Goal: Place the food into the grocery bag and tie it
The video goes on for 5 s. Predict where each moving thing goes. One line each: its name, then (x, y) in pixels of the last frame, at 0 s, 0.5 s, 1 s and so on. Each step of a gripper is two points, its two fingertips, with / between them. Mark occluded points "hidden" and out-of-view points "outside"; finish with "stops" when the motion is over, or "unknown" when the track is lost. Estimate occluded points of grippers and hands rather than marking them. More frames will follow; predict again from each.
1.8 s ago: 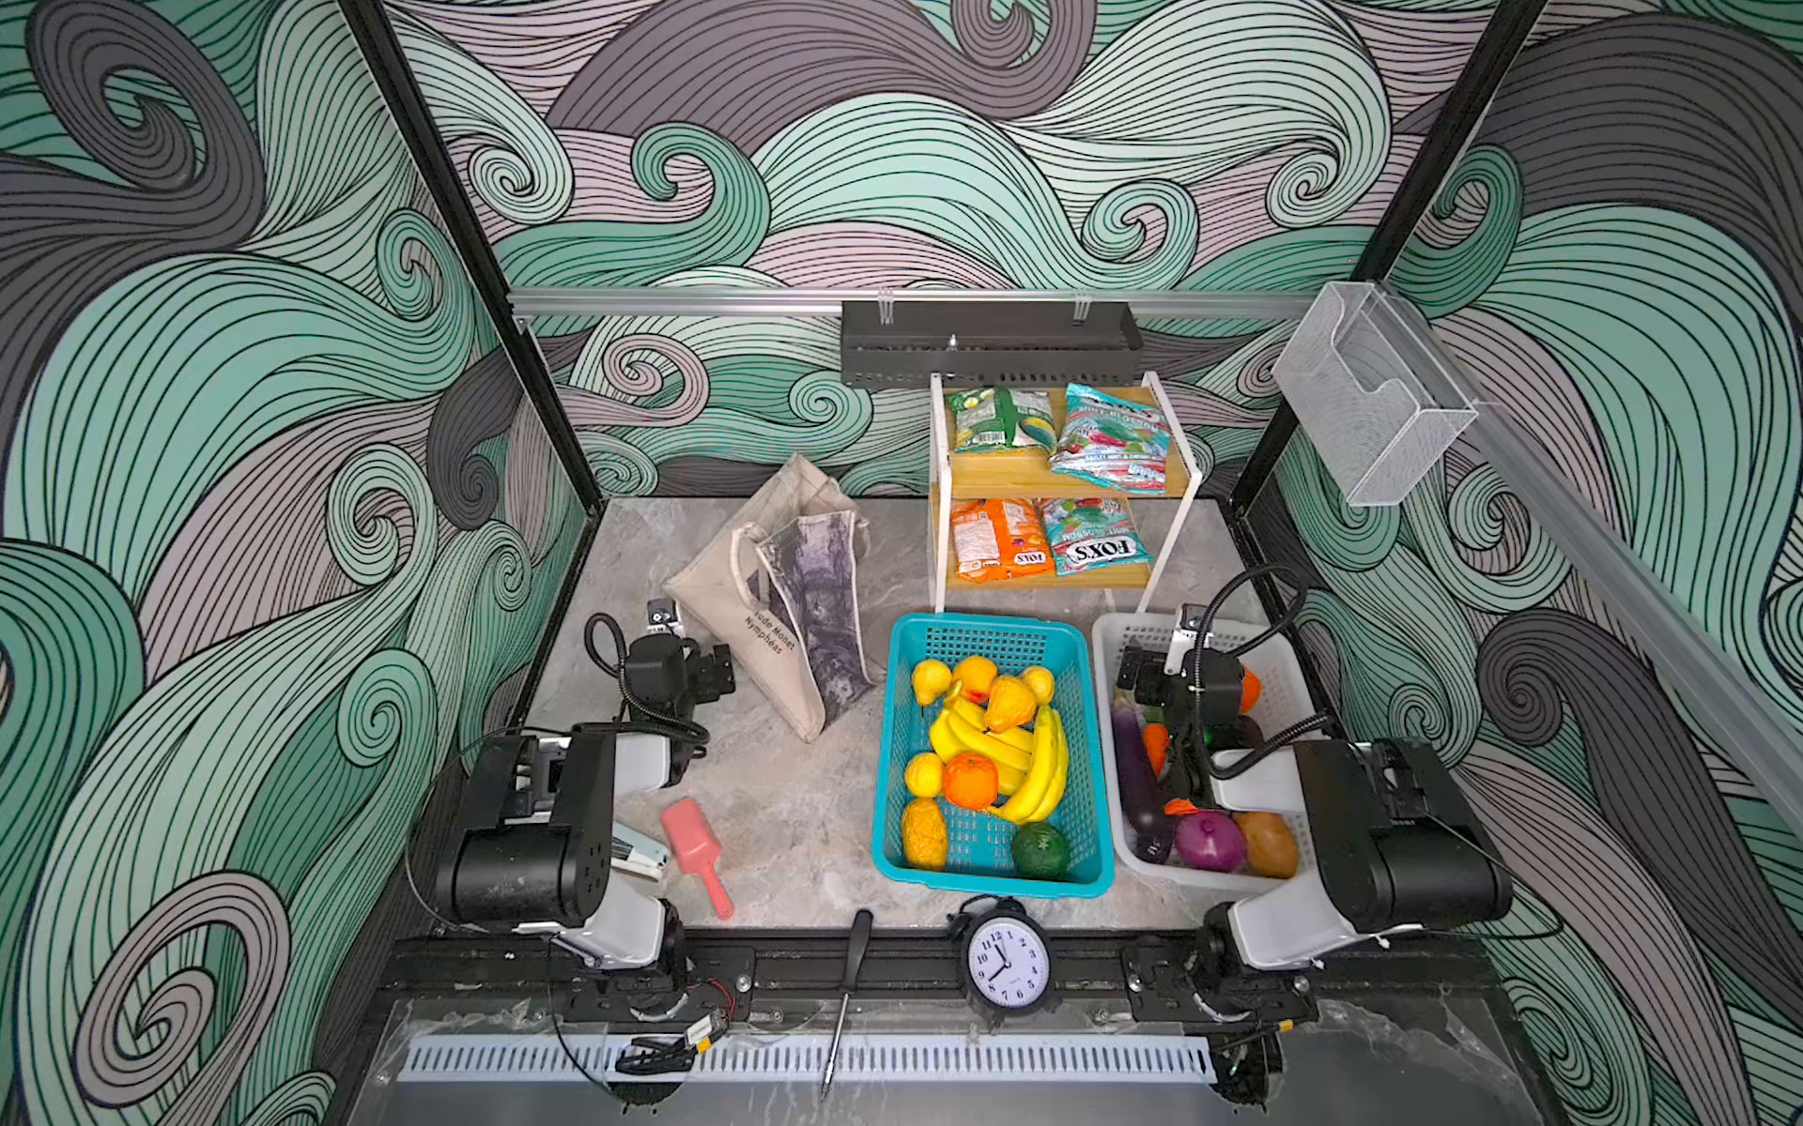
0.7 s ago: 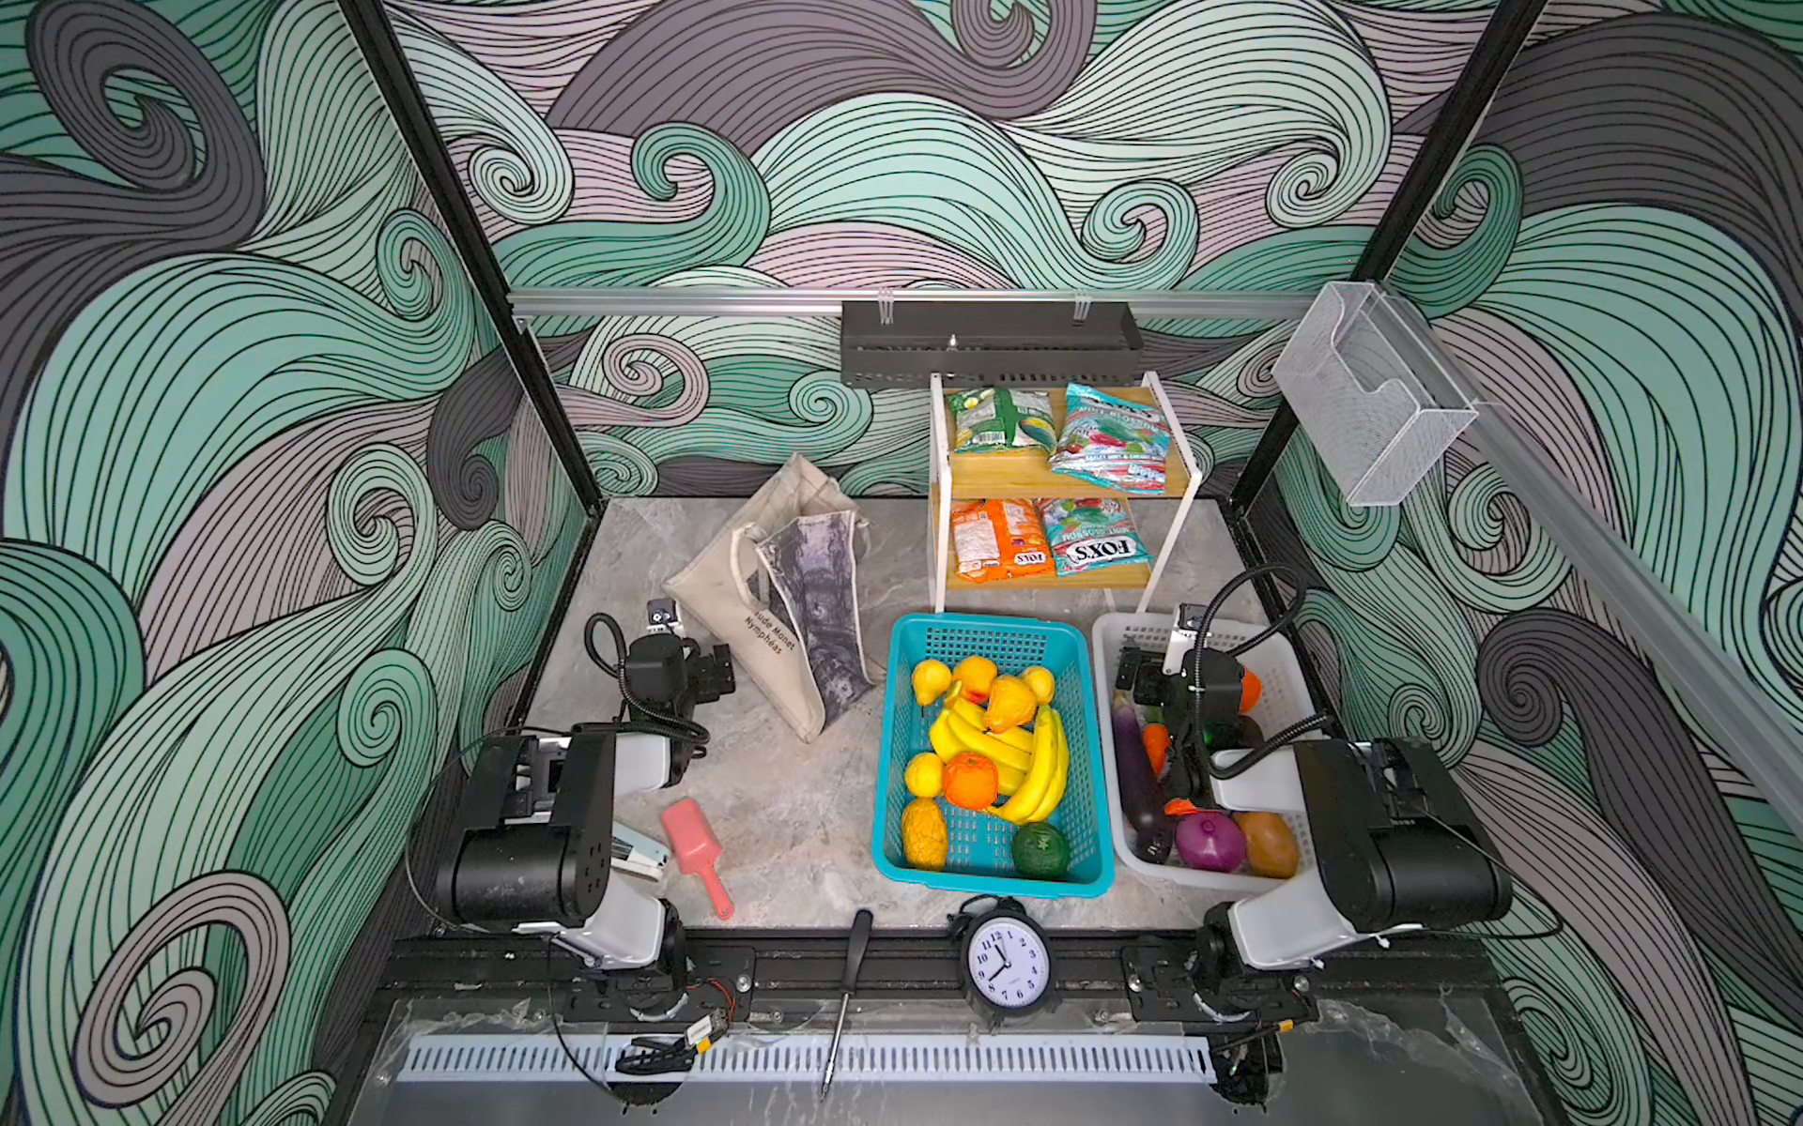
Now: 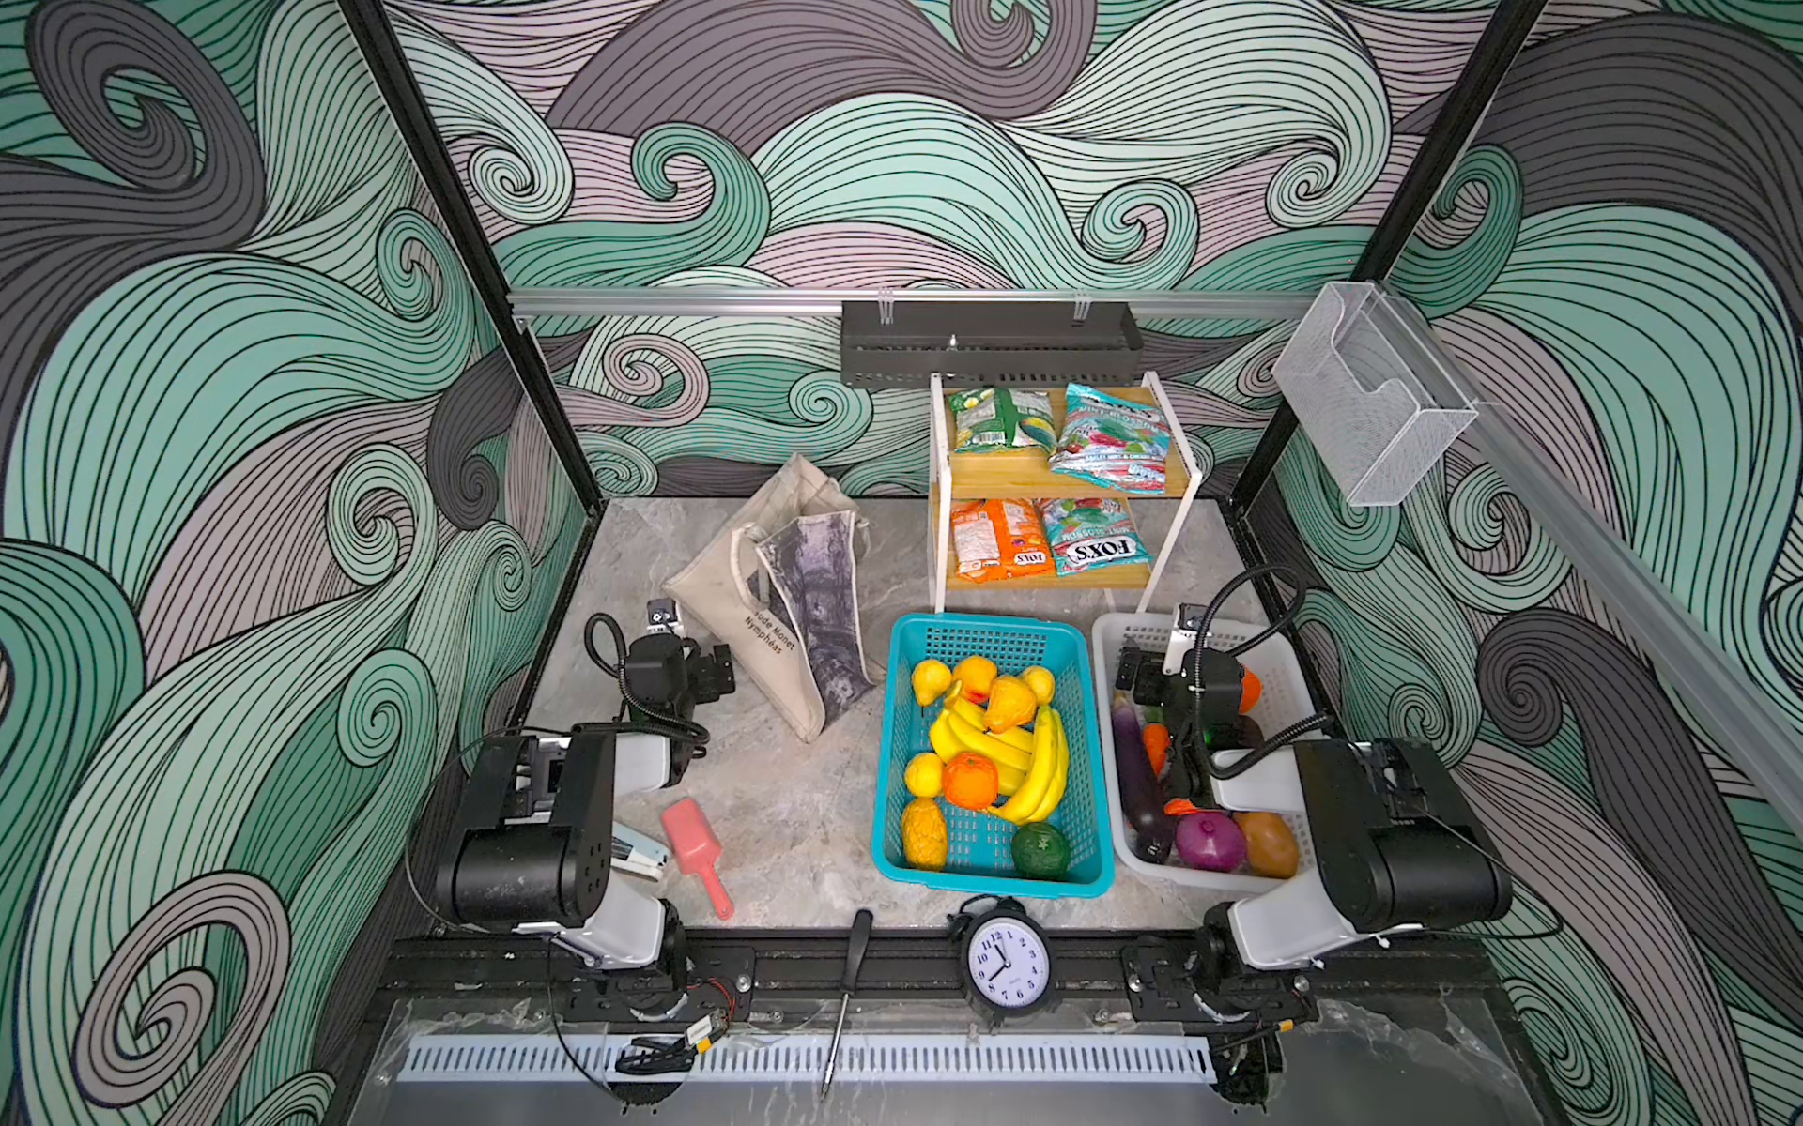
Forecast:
beige canvas tote bag: (778, 597) (778, 597) (778, 597) (778, 597) (778, 597) (779, 597) (779, 622) (778, 652) (778, 661) stops
robot's left gripper: (653, 656)/(718, 646) (630, 642)/(699, 625) (631, 574)/(685, 532) (692, 523)/(752, 488) (738, 525)/(766, 510) (764, 521)/(766, 520) (764, 552)/(765, 551) (754, 585)/(755, 584) (706, 595)/(771, 573) (753, 601)/(775, 594) (759, 613)/(762, 612)
robot's right gripper: (1129, 642)/(1198, 648) (1141, 627)/(1213, 638) (1131, 579)/(1189, 595) (995, 617)/(1048, 587) (952, 657)/(1001, 610) (956, 657)/(1004, 607) (912, 619)/(966, 588) (855, 605)/(912, 600) (849, 597)/(908, 597) (827, 608)/(876, 613) (846, 613)/(902, 619)

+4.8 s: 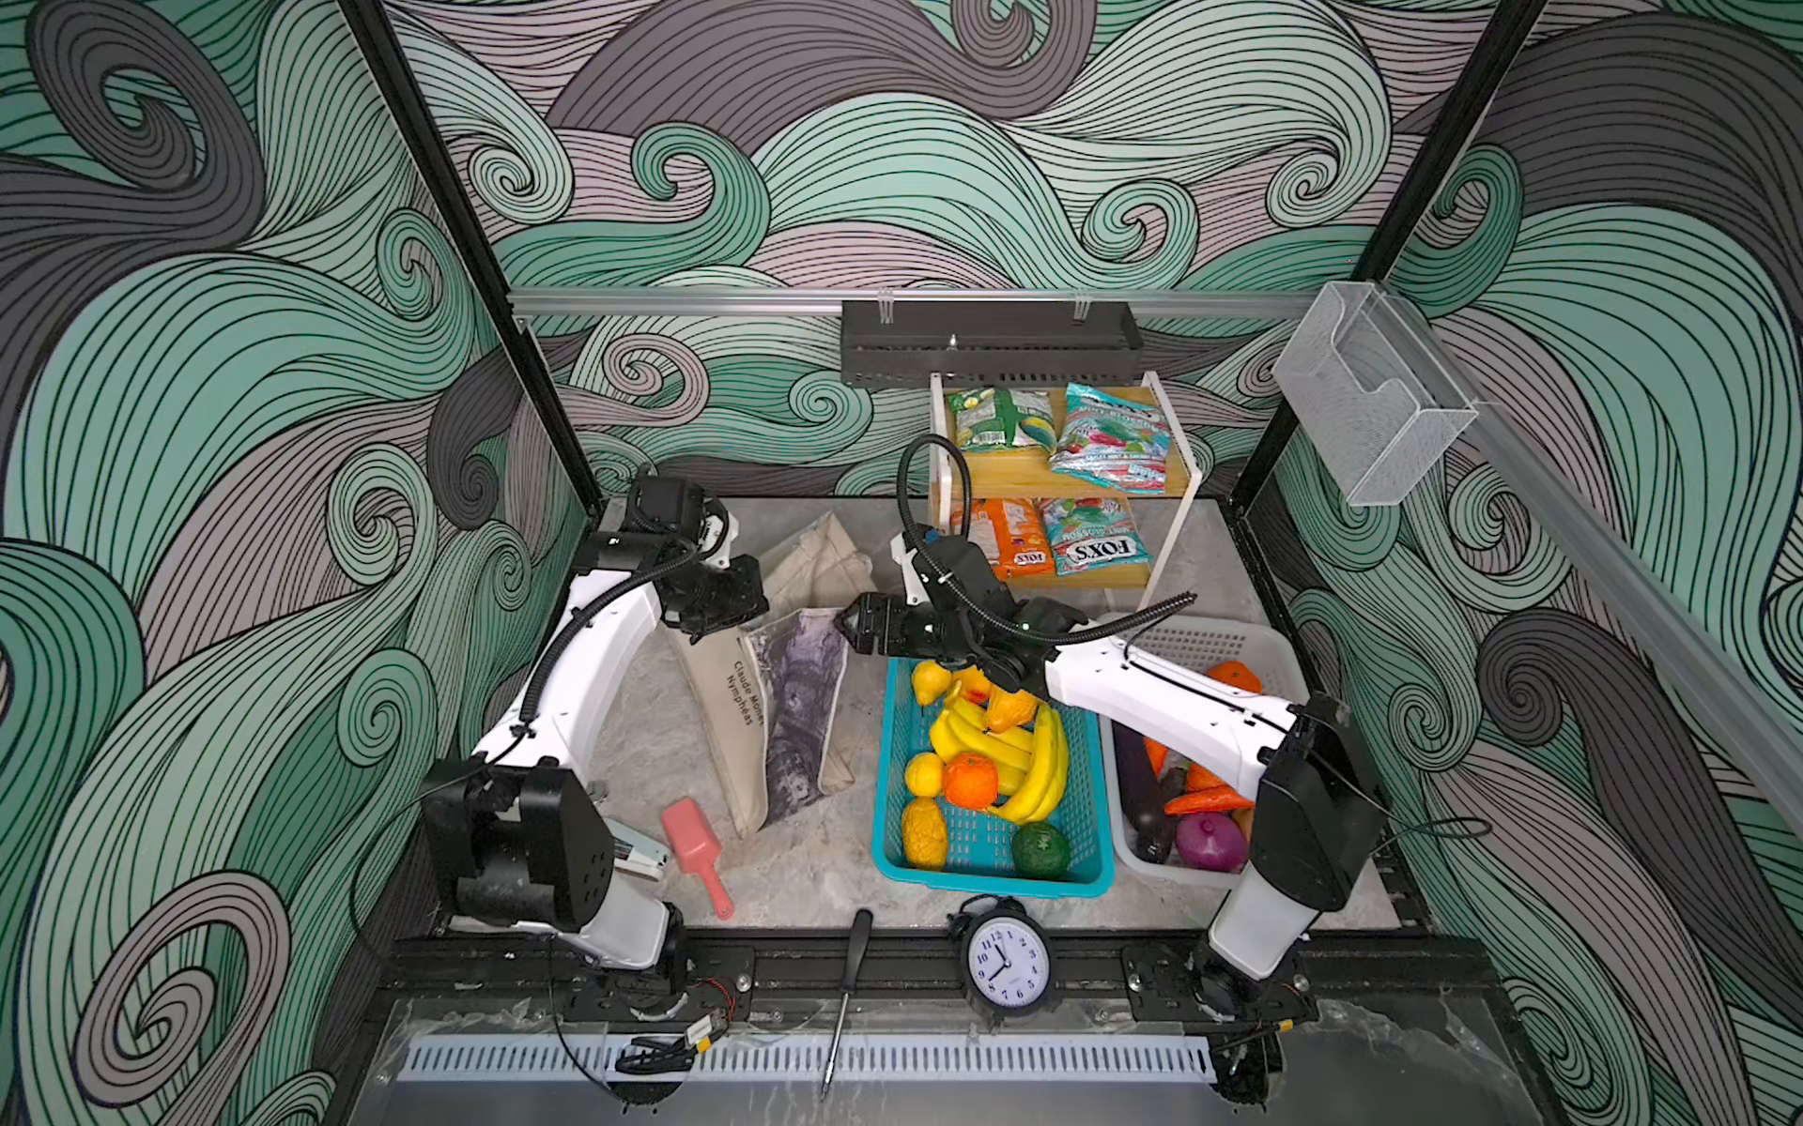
beige canvas tote bag: (775, 670) (796, 666) (817, 663) (816, 662) (782, 634) (782, 637) (799, 640) (795, 643) (782, 651) stops
robot's left gripper: (766, 609)/(768, 608) (779, 582)/(780, 581) (782, 601)/(784, 600) (780, 621)/(782, 621) (662, 612)/(665, 611) (651, 638)/(671, 627) (664, 585)/(726, 554) (665, 598)/(666, 598) (654, 636)/(655, 635) (677, 638)/(707, 626) (701, 641)/(702, 640)
robot's right gripper: (839, 621)/(891, 625) (875, 599)/(932, 614) (889, 580)/(937, 608) (858, 634)/(873, 644) (857, 616)/(861, 617) (881, 629)/(885, 628) (895, 629)/(899, 628) (906, 630)/(910, 629) (893, 641)/(897, 640) (869, 663)/(873, 662) (876, 666)/(883, 665)

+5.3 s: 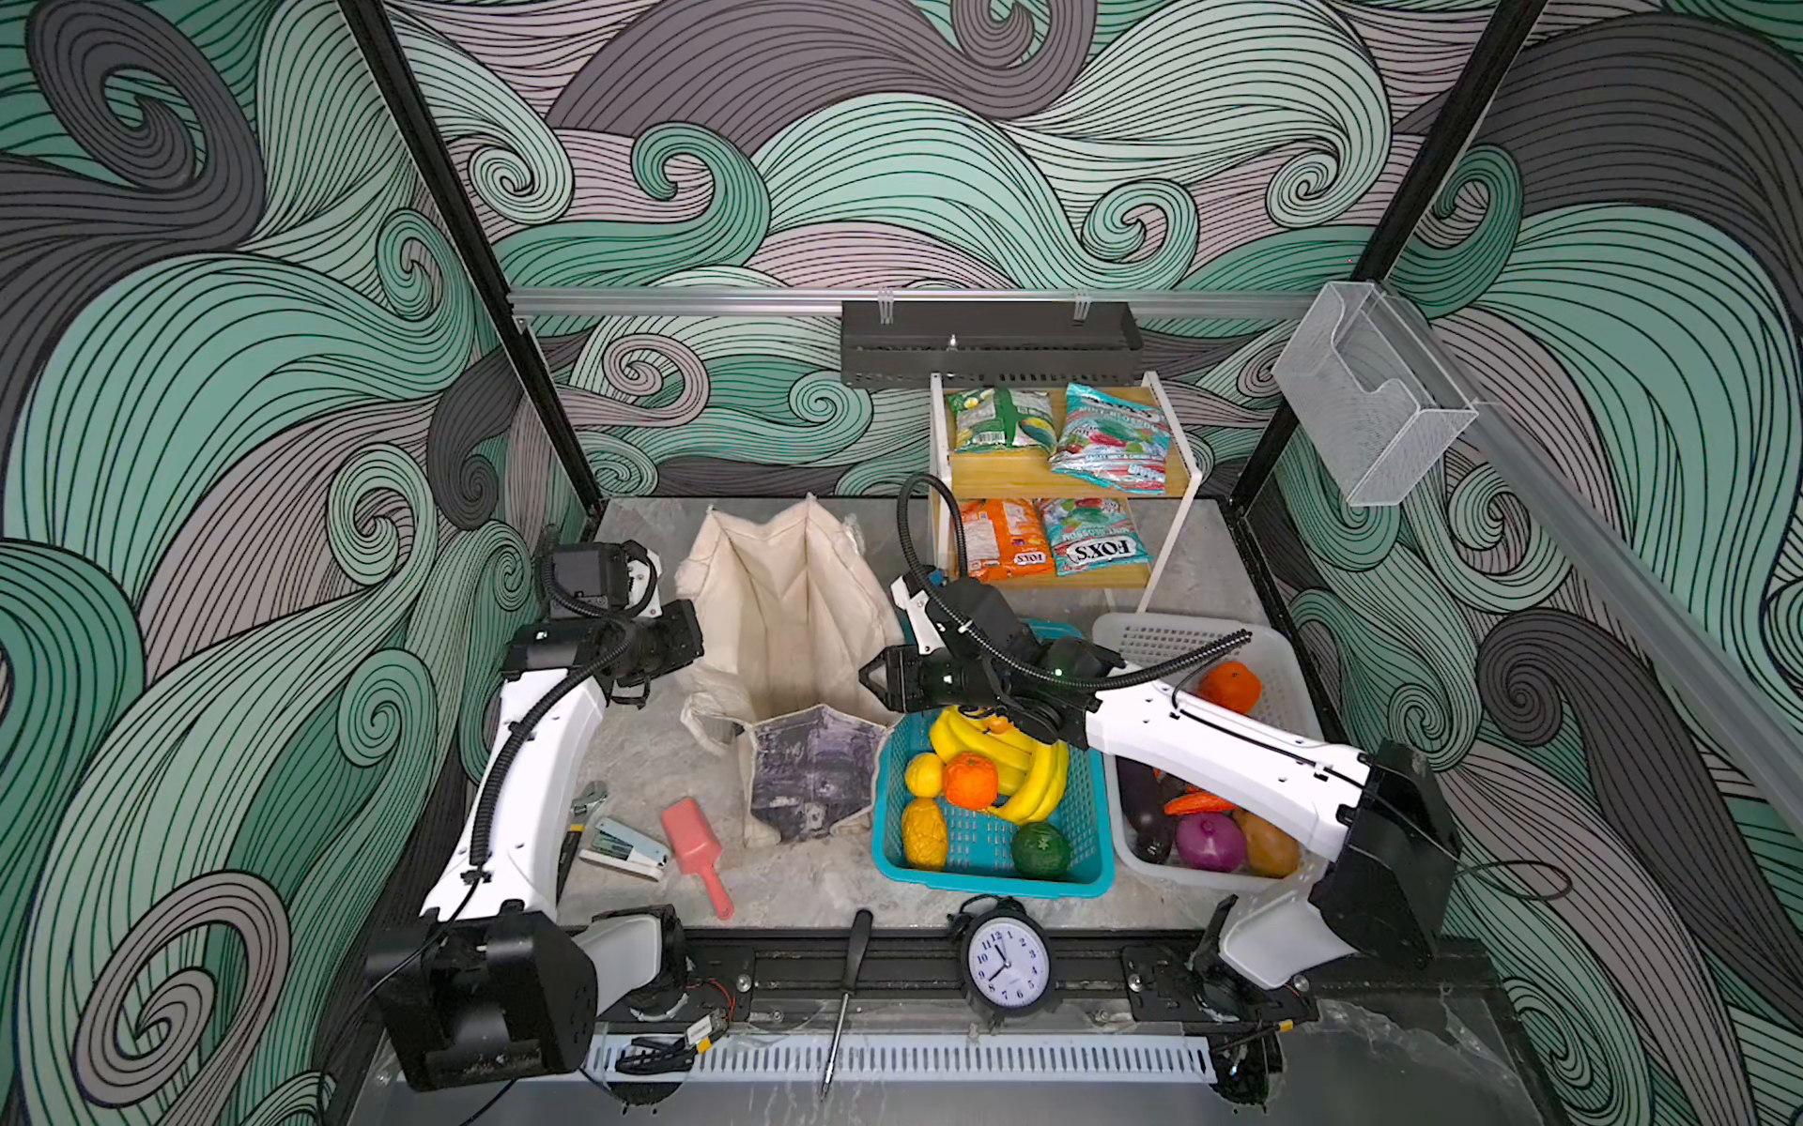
round orange: (969, 780) (969, 780) (969, 780) (969, 780) (969, 780) (976, 766) (958, 691) (847, 622) (780, 634) (787, 665) (789, 676)
robot's right gripper: (863, 674)/(888, 671) (961, 647)/(1025, 641) (979, 765)/(1035, 746) (947, 790)/(998, 770) (947, 799)/(998, 780) (950, 781)/(992, 767) (956, 711)/(998, 696) (833, 631)/(875, 612) (757, 647)/(795, 631) (763, 676)/(801, 662) (778, 685)/(815, 675)

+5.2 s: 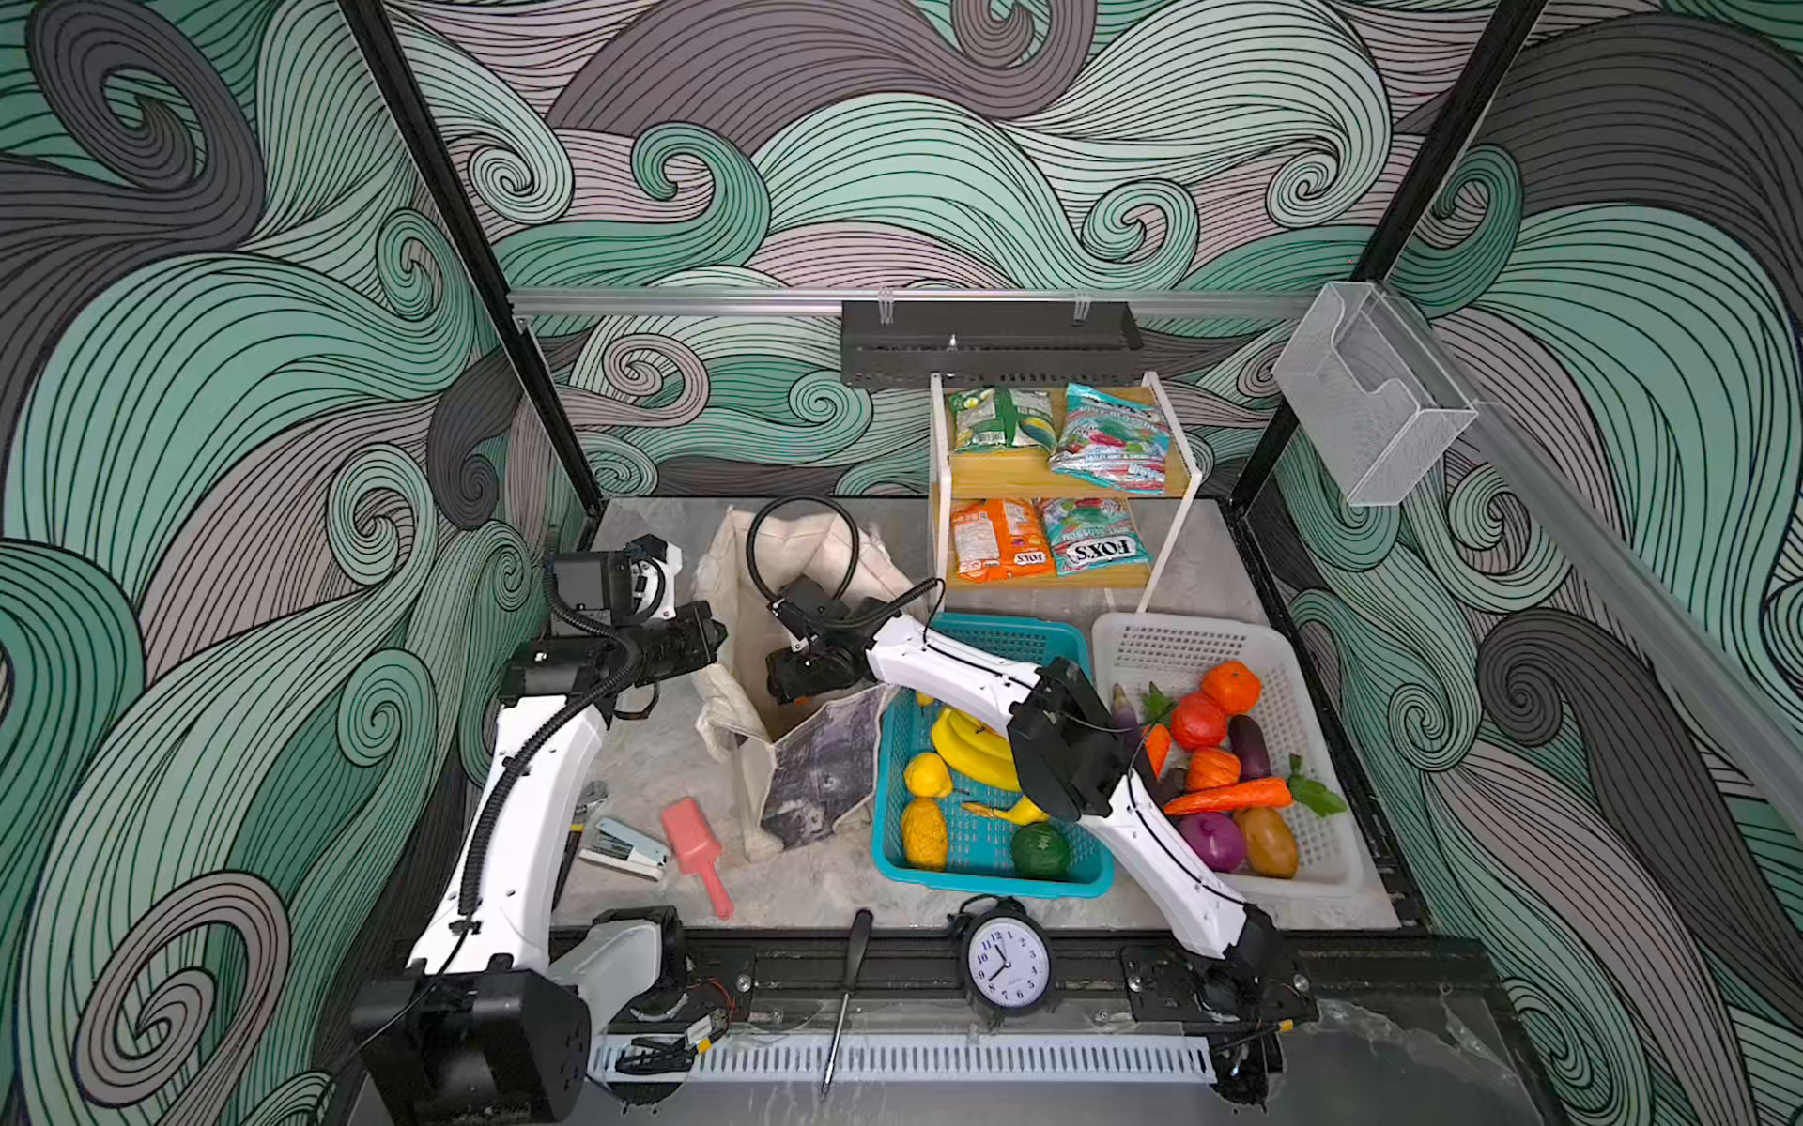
robot's right gripper: (775, 686)/(812, 675) (770, 677)/(830, 652) (810, 633)/(879, 595) (981, 679)/(1053, 636) (1003, 756)/(1069, 721) (980, 779)/(1036, 754) (981, 718)/(1040, 705) (988, 706)/(1044, 699) (984, 700)/(1041, 698) (980, 694)/(1024, 694) (986, 675)/(1026, 674)

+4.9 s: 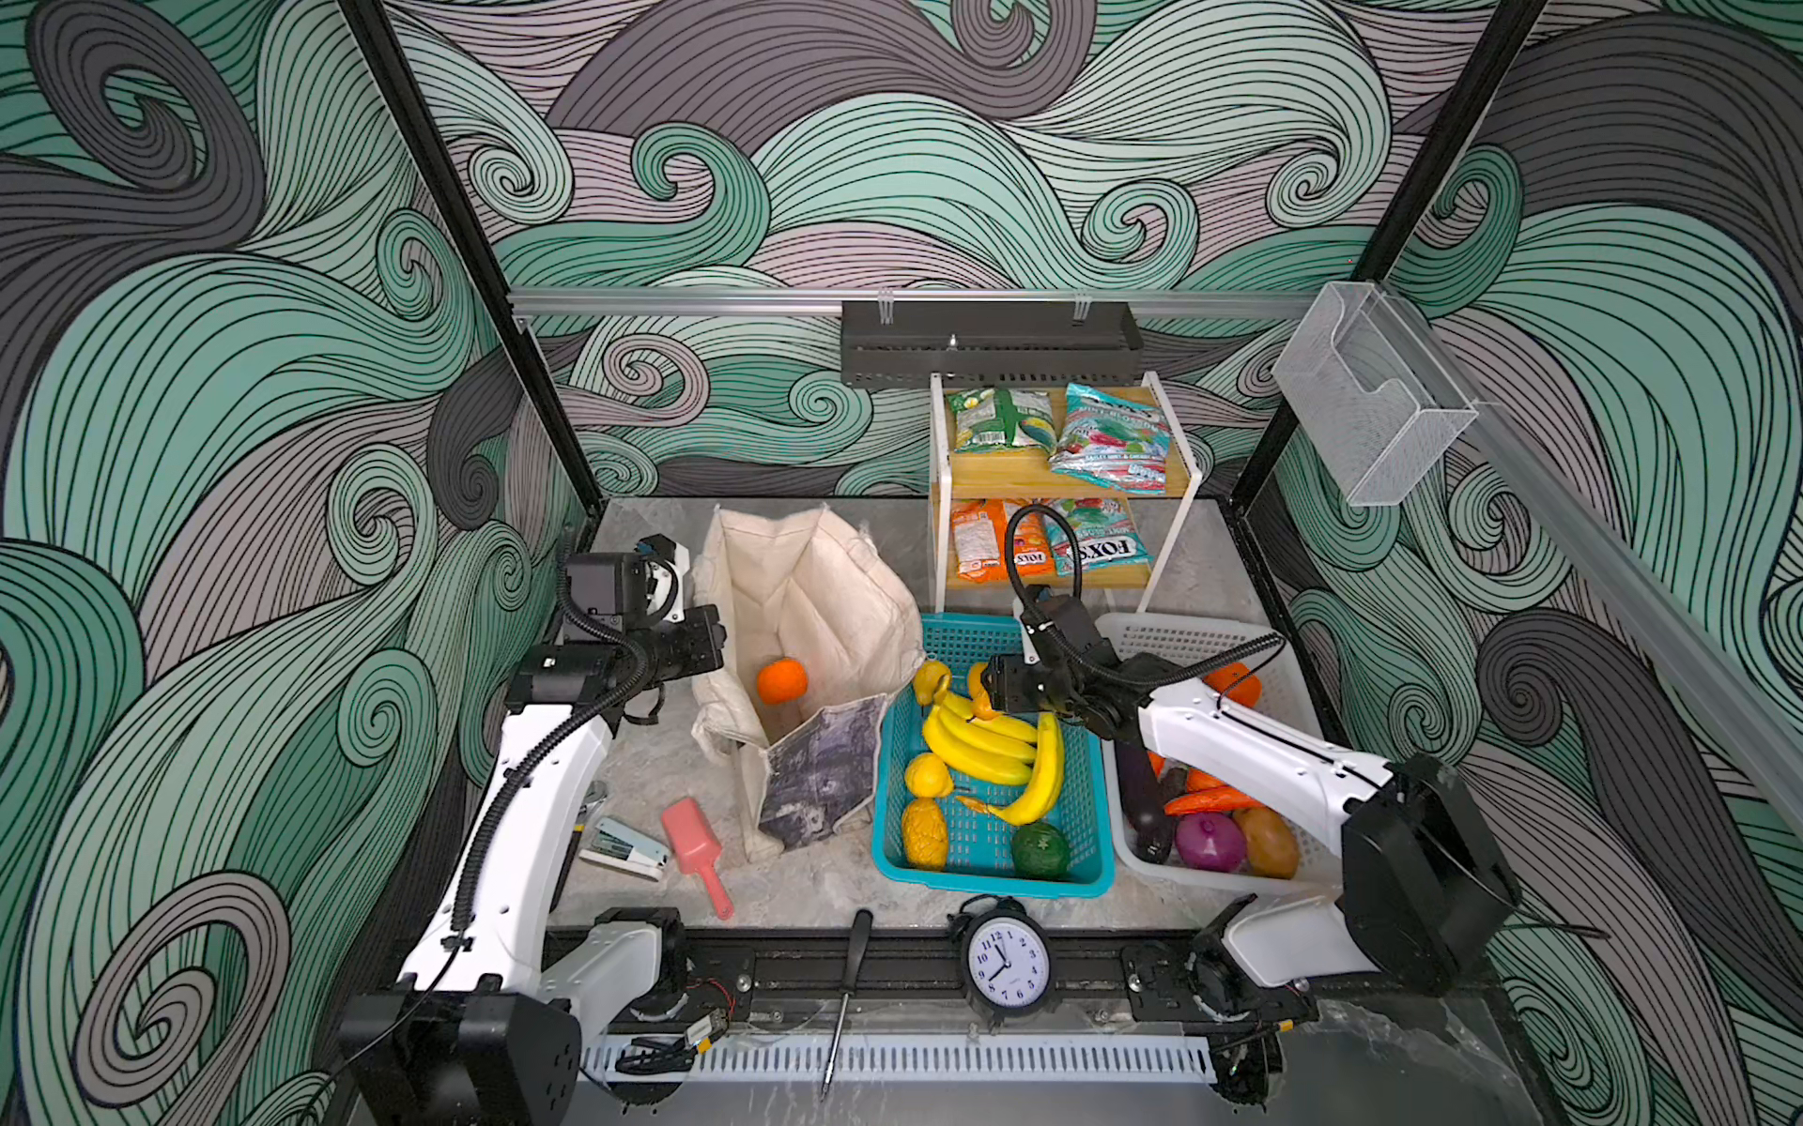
round orange: (780, 678) (780, 678) (780, 678) (780, 678) (778, 681) hidden (740, 651) stops
golden yellow pear: (1000, 687) (965, 656) (889, 609) (792, 676) (787, 693) hidden hidden hidden (752, 692) stops
robot's right gripper: (985, 679)/(1026, 677) (991, 663)/(1032, 659) (891, 598)/(932, 581) (778, 658)/(813, 637) (773, 689)/(808, 672) (749, 688)/(786, 672) (748, 701)/(802, 678) (746, 656)/(811, 630) (807, 638)/(876, 610) (905, 686)/(974, 657) (999, 745)/(1072, 739)

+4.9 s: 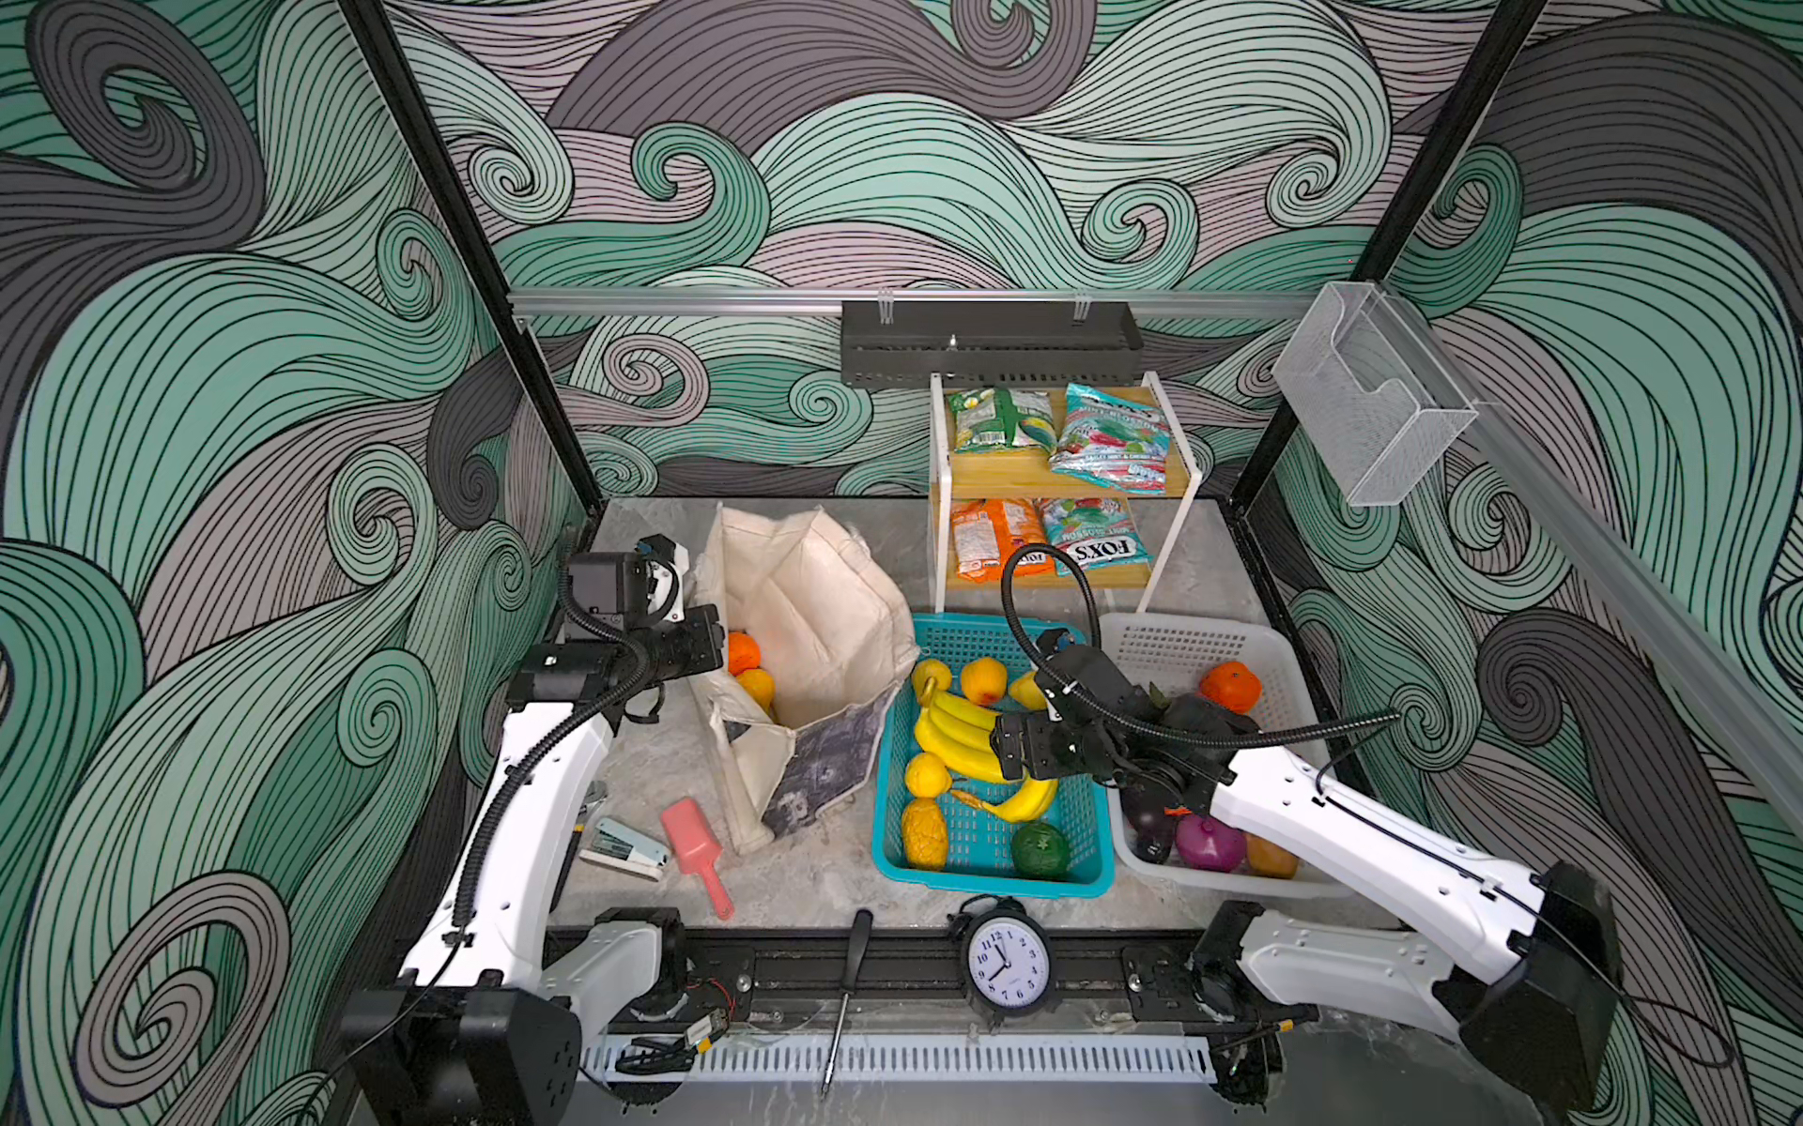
long yellow banana pair: (1034, 771) (1034, 771) (1034, 771) (1034, 771) (1036, 771) (1037, 771) (1037, 771) (1037, 771) (1040, 763) (1040, 738) (1014, 709)
robot's right gripper: (992, 741)/(1064, 729) (1012, 753)/(1076, 763) (1019, 763)/(1071, 778) (1016, 770)/(1059, 785) (1030, 776)/(1057, 786) (1045, 763)/(1069, 771) (1033, 769)/(1067, 779) (1033, 778)/(1055, 784) (1038, 765)/(1060, 772) (1048, 744)/(1071, 748) (1007, 715)/(1027, 712)

